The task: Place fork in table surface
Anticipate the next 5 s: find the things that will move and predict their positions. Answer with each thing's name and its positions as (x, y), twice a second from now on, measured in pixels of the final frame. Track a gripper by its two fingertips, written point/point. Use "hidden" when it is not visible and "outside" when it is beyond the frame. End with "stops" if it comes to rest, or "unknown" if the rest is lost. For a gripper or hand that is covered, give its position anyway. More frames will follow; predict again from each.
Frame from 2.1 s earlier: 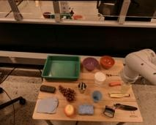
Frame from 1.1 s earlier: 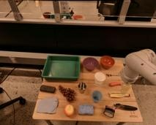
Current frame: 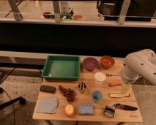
robot's right gripper: (122, 93)/(118, 75) (122, 93)/(118, 75) (122, 93)/(118, 75) (121, 89)/(118, 72) (118, 84)/(115, 68) (115, 81)/(112, 66) (114, 80)/(112, 66) (114, 81)/(111, 67) (119, 79)/(115, 66) (119, 79)/(115, 66) (116, 79)/(113, 66)

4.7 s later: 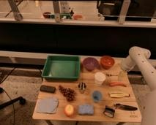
robot's right gripper: (118, 79)/(114, 66) (116, 79)/(112, 67) (116, 80)/(113, 68) (115, 80)/(112, 68) (115, 80)/(112, 68) (115, 80)/(113, 68) (115, 79)/(113, 70) (115, 79)/(113, 70) (114, 78)/(113, 72) (114, 76)/(113, 73) (113, 76)/(113, 73)

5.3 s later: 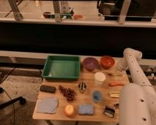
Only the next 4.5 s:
silver metal fork: (115, 75) (115, 73) (116, 71) (117, 70) (118, 68) (117, 70) (116, 73) (115, 75) stops
robot's right gripper: (113, 75)/(113, 73) (114, 74)/(114, 72) (117, 72)/(116, 70) (118, 70)/(118, 67) (118, 70)/(117, 67) (116, 72)/(116, 69) (116, 74)/(115, 72) (115, 75)/(115, 73) (116, 78)/(114, 70) (116, 79)/(114, 68)

